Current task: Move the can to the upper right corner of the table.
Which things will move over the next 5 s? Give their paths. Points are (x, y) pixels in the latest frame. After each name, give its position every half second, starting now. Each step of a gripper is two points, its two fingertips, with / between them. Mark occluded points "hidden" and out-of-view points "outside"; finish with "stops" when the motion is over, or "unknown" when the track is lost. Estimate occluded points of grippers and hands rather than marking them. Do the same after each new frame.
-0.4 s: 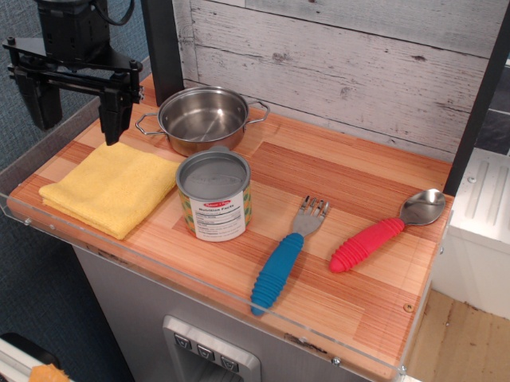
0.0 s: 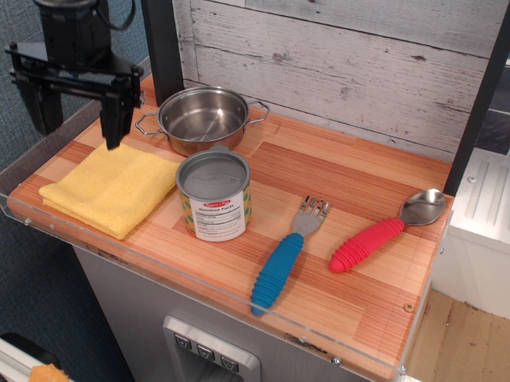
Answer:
toy can with gray lid: (215, 196) (216, 195) (216, 195) (217, 194) (227, 183) (240, 168) (253, 154) (271, 144) (297, 139) (326, 136) (339, 135)
black robot gripper: (49, 132)/(112, 148) (83, 149)/(136, 173) (118, 166)/(160, 198) (153, 183)/(184, 223) (173, 177)/(201, 216) (188, 165)/(217, 201) (203, 153)/(232, 187) (223, 144)/(253, 176) (251, 140)/(280, 171) (279, 135)/(307, 165) (269, 135)/(298, 165)

